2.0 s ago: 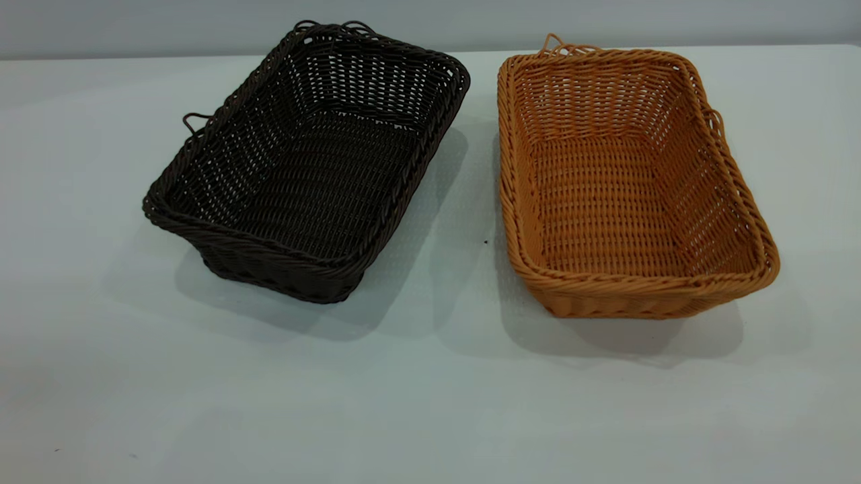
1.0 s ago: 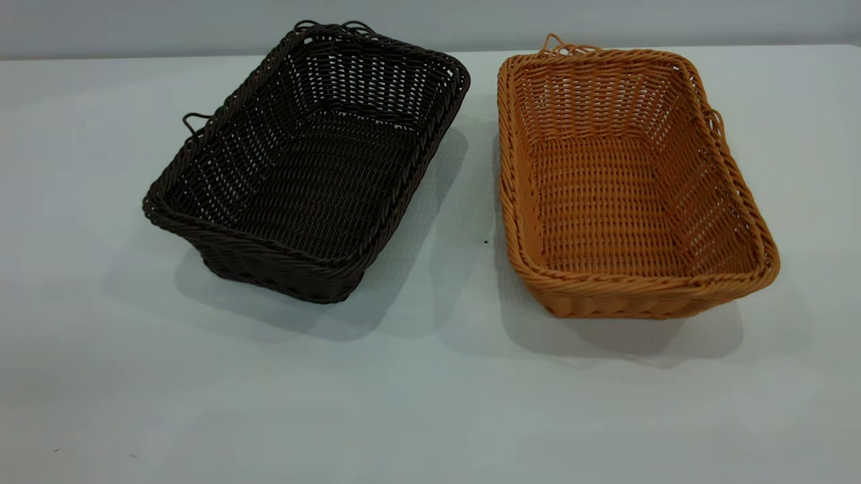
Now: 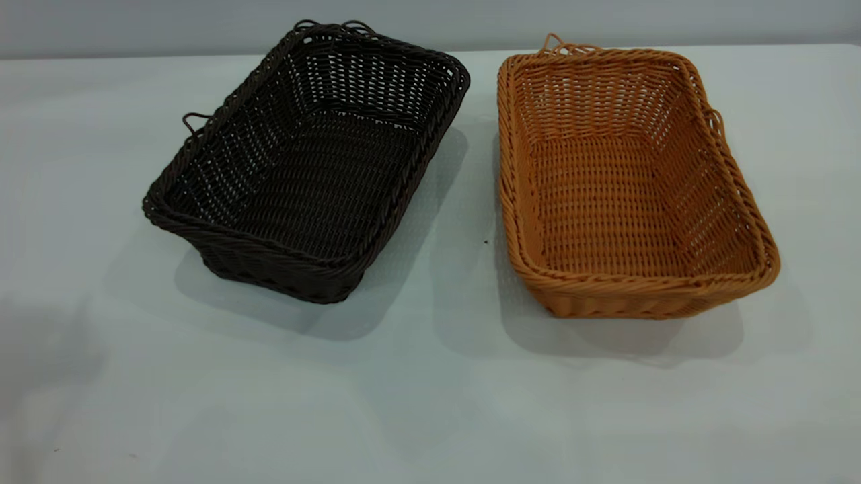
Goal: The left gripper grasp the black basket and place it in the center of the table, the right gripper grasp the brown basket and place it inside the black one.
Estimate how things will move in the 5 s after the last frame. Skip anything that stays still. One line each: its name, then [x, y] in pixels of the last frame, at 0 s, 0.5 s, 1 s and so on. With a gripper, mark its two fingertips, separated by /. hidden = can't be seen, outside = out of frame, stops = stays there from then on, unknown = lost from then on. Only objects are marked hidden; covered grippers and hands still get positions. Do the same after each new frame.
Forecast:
black wicker basket: [309, 164] [309, 164] [309, 164] [306, 147] [288, 61] [280, 55] [270, 68] [255, 93] [249, 132] [274, 137] [293, 142]
brown wicker basket: [630, 184] [630, 184] [630, 184] [630, 184] [630, 184] [636, 166] [658, 128] [724, 105] [728, 112] stops
robot's left gripper: outside outside [203, 32]/[252, 42] [266, 83]/[280, 86] outside outside outside outside outside outside outside/[333, 3]
robot's right gripper: outside outside outside [778, 131]/[851, 202] [653, 249]/[700, 321] [609, 287]/[635, 330] [726, 203]/[728, 208] [853, 123]/[855, 128] outside [849, 154]/outside [843, 179]/[846, 185]

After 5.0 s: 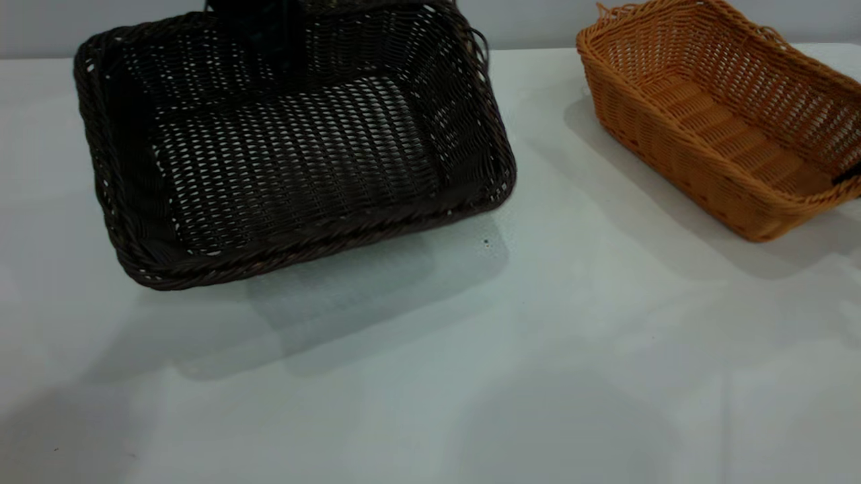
black wicker basket: [293, 142] [402, 243] [398, 273] [398, 266] [397, 260] [396, 257] [391, 254] stops
brown wicker basket: [732, 114] [727, 10] [720, 7] [594, 62] [469, 117] [372, 182] [367, 198] [390, 226] stops
robot's left gripper: outside/[333, 3] [467, 114]/[467, 122] [477, 129]/[478, 157] outside/[436, 3] outside outside outside outside outside outside outside
robot's right gripper: [843, 179]/[846, 185] [860, 12]/outside [859, 19]/outside [835, 8]/[838, 15] [680, 78]/[686, 83] [563, 176]/[569, 180] [547, 184]/[564, 193] [556, 191]/[625, 214] outside outside outside

